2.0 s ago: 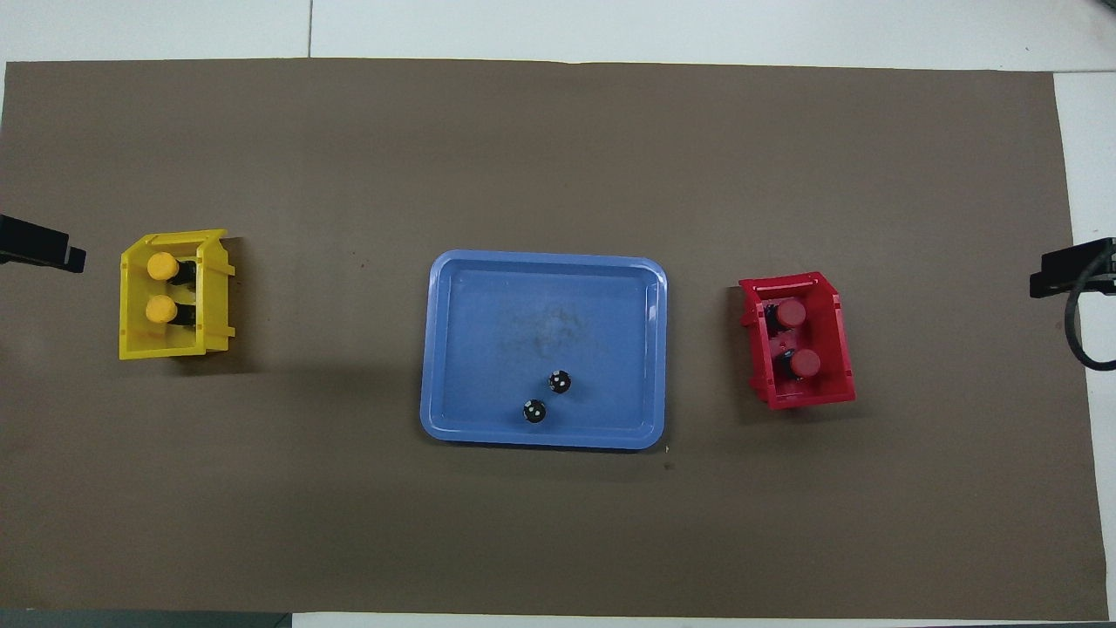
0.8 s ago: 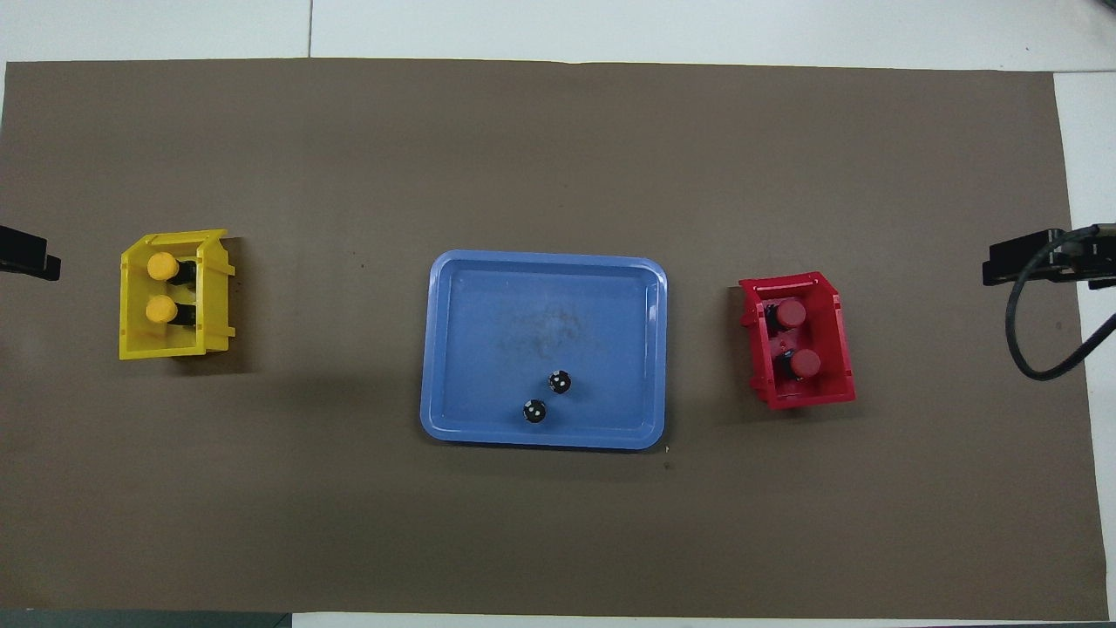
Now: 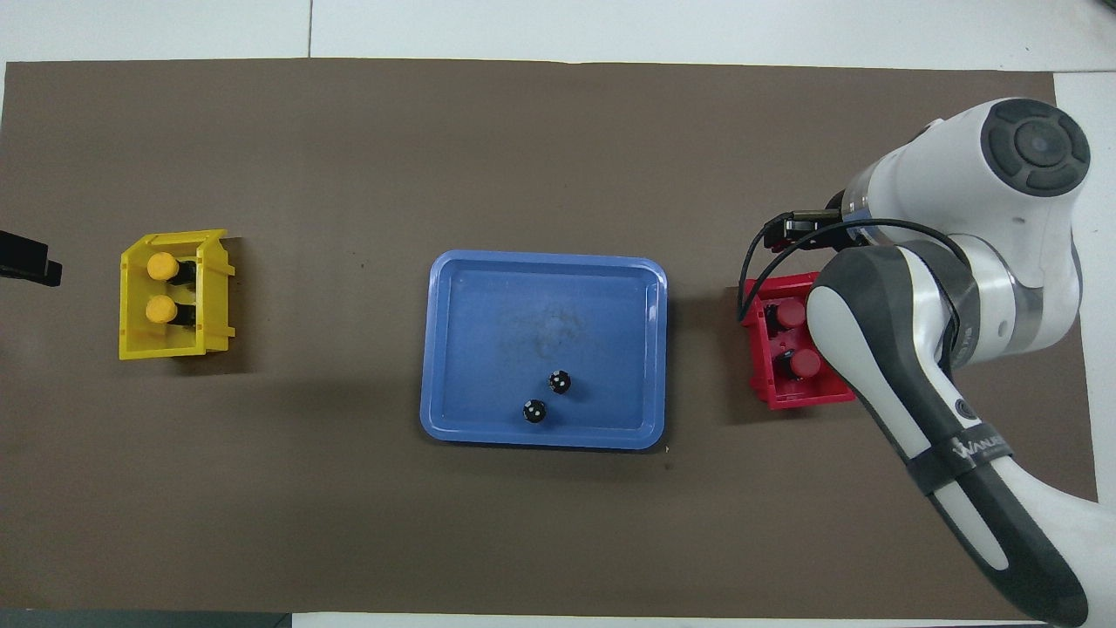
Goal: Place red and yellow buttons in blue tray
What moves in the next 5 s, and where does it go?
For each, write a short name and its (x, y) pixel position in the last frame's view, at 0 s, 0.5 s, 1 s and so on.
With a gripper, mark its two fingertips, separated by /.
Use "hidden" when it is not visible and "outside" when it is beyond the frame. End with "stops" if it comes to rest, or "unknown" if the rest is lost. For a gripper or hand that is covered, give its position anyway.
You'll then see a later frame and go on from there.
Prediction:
red button: (786, 314) (786, 314) (786, 314) (786, 314) (786, 314) (800, 304) (721, 269) hidden hidden (560, 305) (560, 305)
robot's left gripper: (46, 273)/outside (34, 280)/outside (39, 288)/outside (46, 297)/outside (47, 297)/outside (46, 295)/outside (49, 299)/outside (58, 292)/outside (125, 260)/(70, 264) (168, 254)/(118, 256) (177, 258)/(128, 260)
robot's right gripper: (842, 242)/(777, 240) (817, 279)/(767, 277) (816, 293)/(771, 293) (815, 300)/(771, 302) (809, 307)/(772, 308) (811, 304)/(783, 305) (762, 249)/(730, 248) (596, 284)/(567, 282) (575, 297)/(547, 295) (617, 264)/(563, 258) (806, 268)/(749, 272)

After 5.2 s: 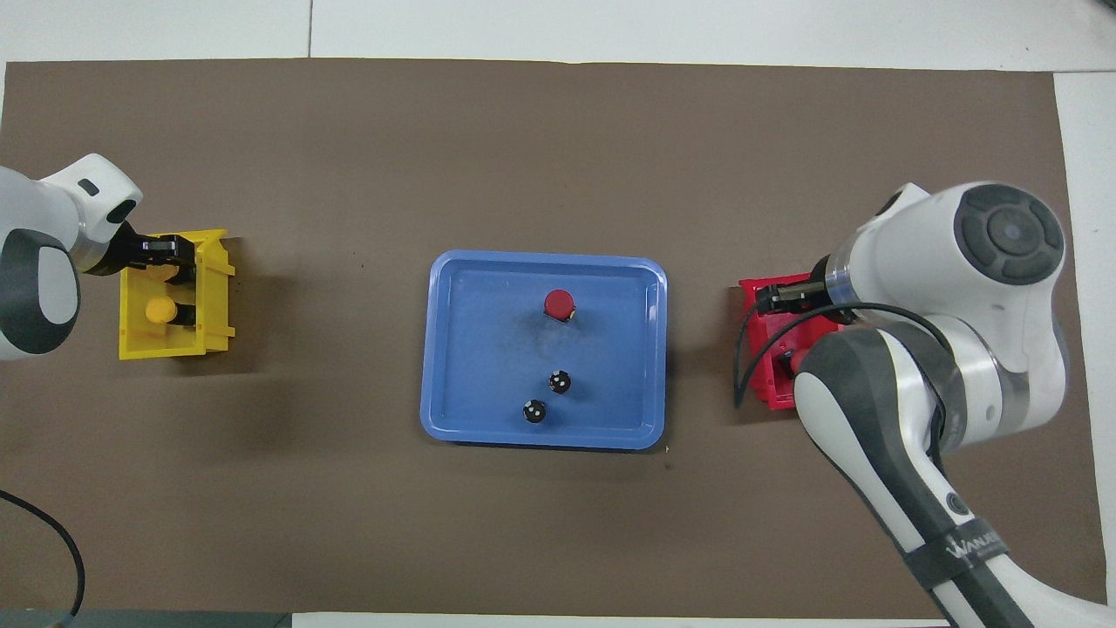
red button: (799, 363) (799, 363) (799, 363) (799, 363) (799, 363) hidden hidden hidden (621, 298) stops
yellow button: (169, 269) (210, 249) (299, 240) (465, 294) (500, 315) stops
yellow button: (169, 310) (169, 310) (169, 310) hidden (169, 310) (169, 310) (169, 310) (169, 310) (169, 310) (169, 310) (149, 286)
robot's left gripper: (180, 258)/(140, 260) (119, 222)/(89, 224) (326, 229)/(298, 234) (466, 283)/(440, 286) (499, 302)/(475, 304) (464, 292)/(394, 301) (149, 262)/(66, 266) (121, 293)/(70, 298) (158, 288)/(112, 293) (178, 299)/(135, 303) (171, 293)/(143, 295)
robot's right gripper: (830, 309)/(776, 315) (837, 335)/(789, 342) (826, 344)/(783, 351) (816, 355)/(784, 361) (817, 336)/(792, 341) (764, 272)/(737, 274) (634, 288)/(609, 288) (636, 299)/(608, 299) (689, 265)/(620, 262) (877, 238)/(790, 226) (1085, 279)/(985, 277)

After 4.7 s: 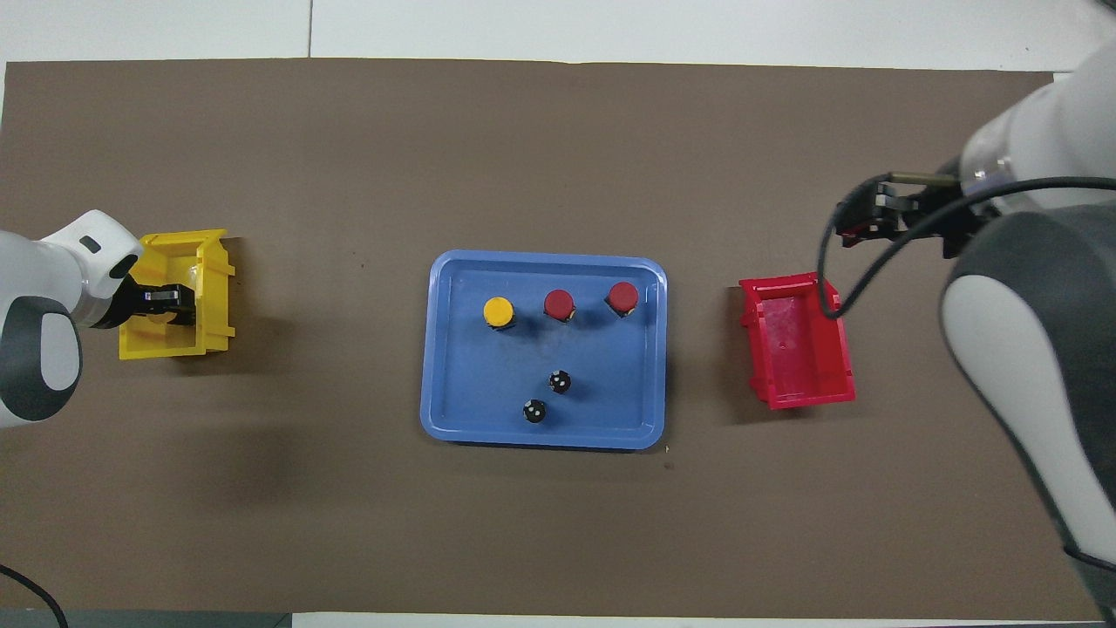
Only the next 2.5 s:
yellow button: (169, 310) (139, 274) (318, 256) (400, 292) (454, 320) (455, 321)
robot's left gripper: (180, 303)/(142, 307) (144, 267)/(114, 270) (345, 247)/(315, 252) (444, 299)/(418, 303) (451, 311)/(425, 315) (436, 279)/(371, 291)
robot's right gripper: (972, 251)/(877, 242) (1102, 280)/(1003, 280) (1093, 284)/(995, 284) stops

